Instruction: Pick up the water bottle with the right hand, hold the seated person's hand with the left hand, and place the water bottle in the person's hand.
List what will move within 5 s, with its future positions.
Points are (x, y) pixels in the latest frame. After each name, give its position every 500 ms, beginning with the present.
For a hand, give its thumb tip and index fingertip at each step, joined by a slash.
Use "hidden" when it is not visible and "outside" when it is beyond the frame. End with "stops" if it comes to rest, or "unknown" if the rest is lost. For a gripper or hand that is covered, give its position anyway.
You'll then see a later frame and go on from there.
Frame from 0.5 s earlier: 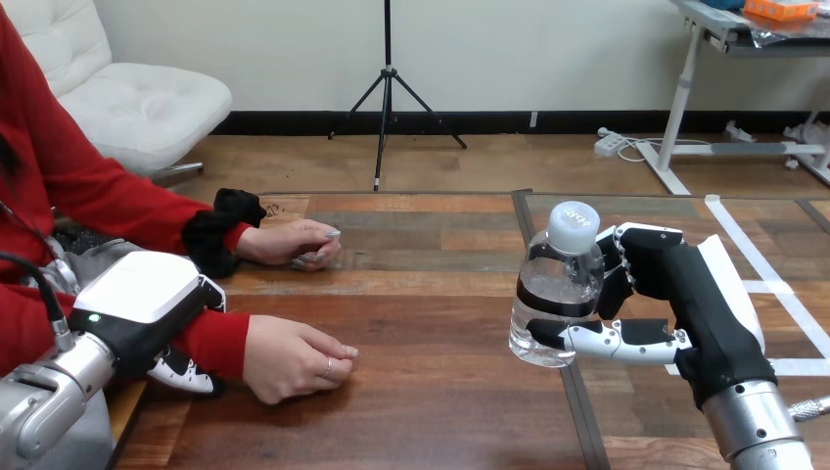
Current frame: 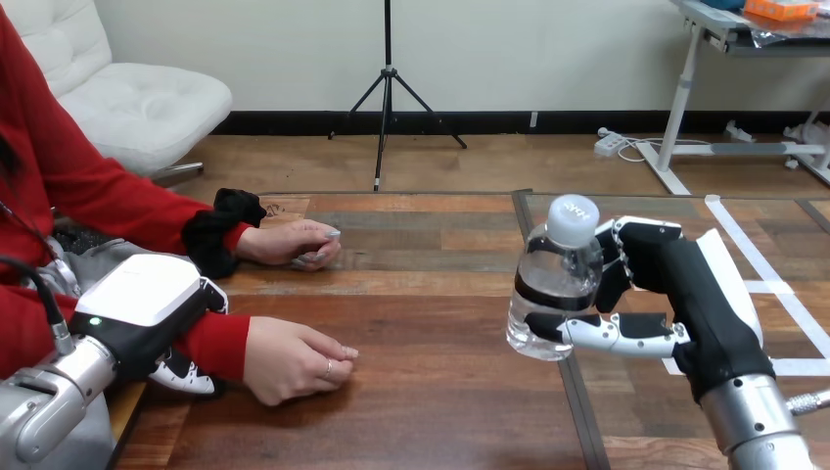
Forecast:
clear water bottle: (554, 280) (552, 276) (550, 271) (547, 266) (541, 262) (532, 259) (518, 261) (505, 267) (496, 275) (487, 283) (480, 290)
left robot hand: (218, 388)/(223, 313) (221, 389)/(225, 315) (223, 389)/(227, 317) (227, 389)/(229, 318) (233, 389)/(233, 317) (244, 389)/(244, 314) (259, 386)/(262, 309) (273, 387)/(278, 309) (284, 390)/(292, 312) (296, 392)/(306, 313) (309, 384)/(318, 303)
right robot hand: (527, 321)/(568, 256) (525, 316)/(566, 251) (523, 311)/(563, 247) (520, 307)/(560, 242) (515, 302)/(554, 237) (506, 298)/(545, 234) (493, 299)/(530, 237) (482, 304)/(517, 244) (474, 312)/(507, 254) (465, 319)/(498, 262) (456, 326)/(489, 269)
human hand on the right: (357, 353)/(349, 370) (357, 354)/(349, 371) (358, 355)/(350, 372) (358, 356)/(351, 372) (361, 355)/(353, 372) (366, 355)/(359, 372) (381, 346)/(377, 365) (393, 328)/(398, 357) (399, 309)/(415, 354) (405, 291)/(431, 347) (414, 269)/(445, 330)

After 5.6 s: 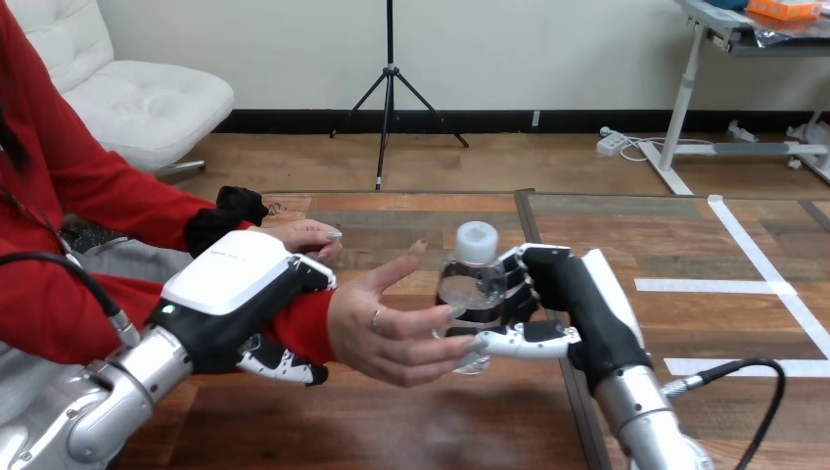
clear water bottle: (471, 299) (449, 287) (431, 277) (428, 271) (428, 265) (429, 260) (430, 261) (431, 262) (432, 266) (432, 275) (429, 278)
left robot hand: (324, 375)/(332, 290) (338, 366)/(344, 277) (350, 358)/(353, 265) (354, 355)/(354, 260) (358, 352)/(357, 256) (362, 348)/(359, 251) (362, 348)/(360, 251) (362, 349)/(361, 251) (366, 357)/(367, 250) (378, 368)/(383, 237) (386, 370)/(396, 219)
right robot hand: (446, 334)/(479, 278) (430, 328)/(457, 264) (416, 322)/(439, 252) (415, 317)/(438, 245) (416, 313)/(438, 238) (420, 309)/(442, 231) (421, 309)/(444, 231) (422, 309)/(445, 231) (424, 310)/(444, 220) (427, 306)/(447, 192) (427, 299)/(456, 174)
human hand on the right: (424, 244)/(463, 310) (422, 219)/(471, 281) (420, 197)/(478, 254) (420, 191)/(480, 233) (424, 186)/(477, 218) (425, 183)/(469, 218) (427, 185)/(469, 221) (429, 186)/(469, 223) (434, 188)/(473, 226) (436, 192)/(472, 228) (431, 195)/(463, 227)

